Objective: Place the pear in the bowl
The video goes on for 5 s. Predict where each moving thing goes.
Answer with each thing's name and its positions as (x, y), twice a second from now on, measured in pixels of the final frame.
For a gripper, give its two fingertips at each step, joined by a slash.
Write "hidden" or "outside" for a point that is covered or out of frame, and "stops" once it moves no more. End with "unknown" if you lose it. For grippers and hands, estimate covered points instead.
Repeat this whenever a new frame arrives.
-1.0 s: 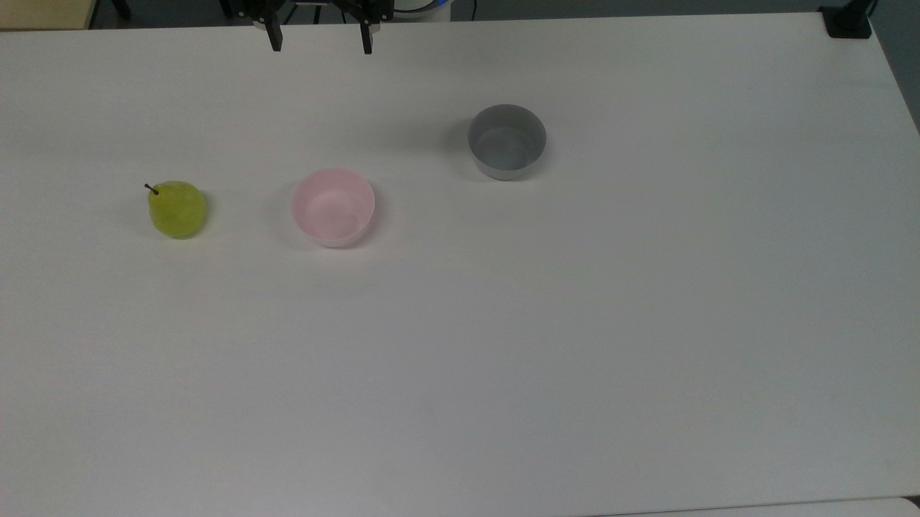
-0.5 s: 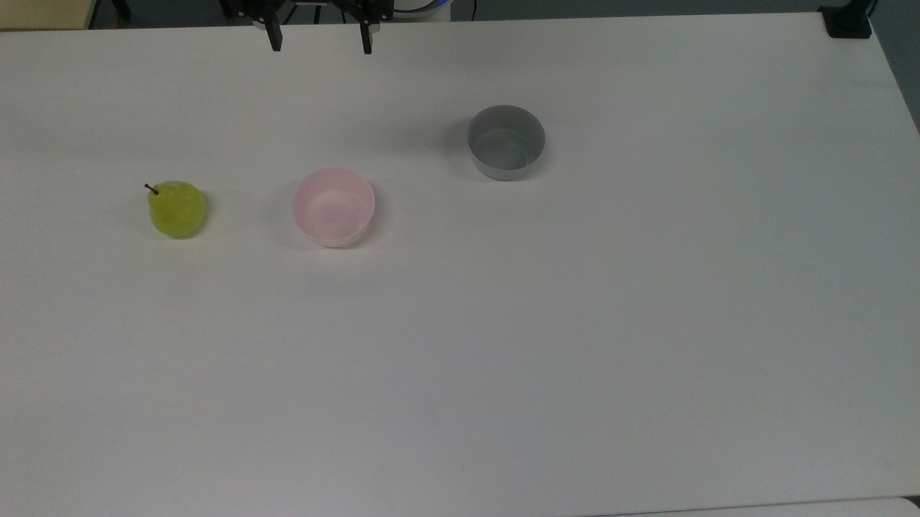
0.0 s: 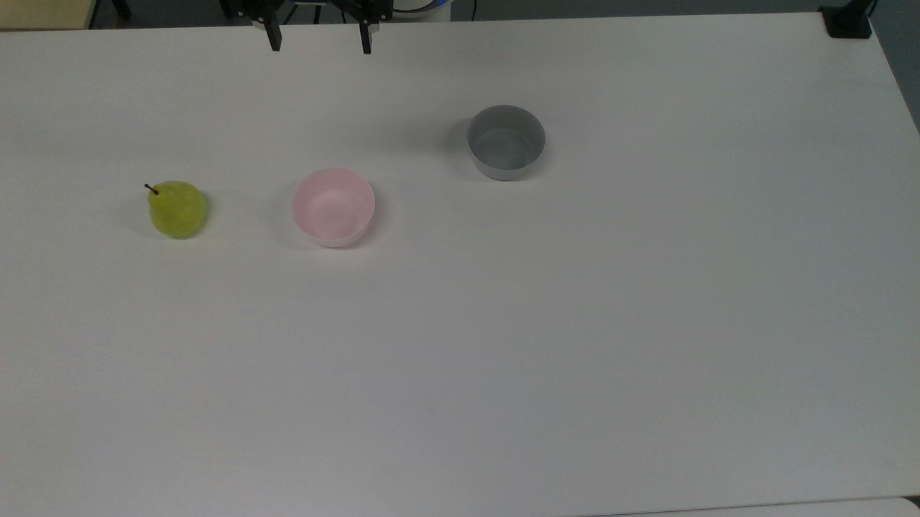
green pear: (178, 210) (178, 210) (178, 210) (178, 210) (178, 210) (178, 210) (176, 210) (171, 206) (199, 155) (299, 155) (327, 174)
black two-finger gripper: (276, 50)/(367, 53) (275, 50)/(365, 53) (209, 43)/(301, 37) (133, 93)/(221, 86) (107, 155)/(188, 151) (124, 197)/(196, 193) (143, 213)/(199, 210) (141, 213)/(197, 210) (167, 163)/(228, 158) (269, 161)/(328, 156) (298, 180)/(353, 176)

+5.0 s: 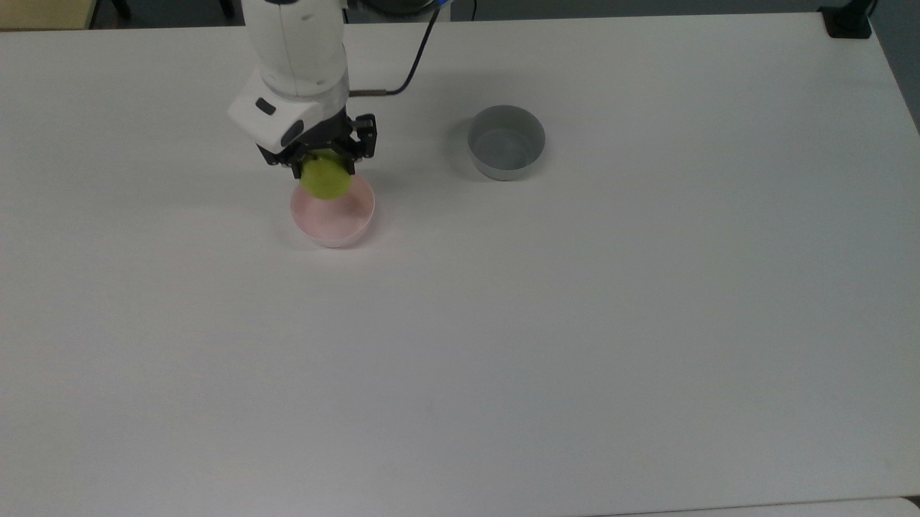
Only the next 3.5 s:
green pear: (326, 172) (333, 203) (332, 213) stops
black two-finger gripper: (298, 178)/(352, 174) (306, 207)/(359, 204) (305, 216)/(357, 214) (298, 216)/(360, 214) (283, 197)/(355, 198) (269, 133)/(351, 137) (278, 49)/(366, 49) (285, 40)/(373, 40)

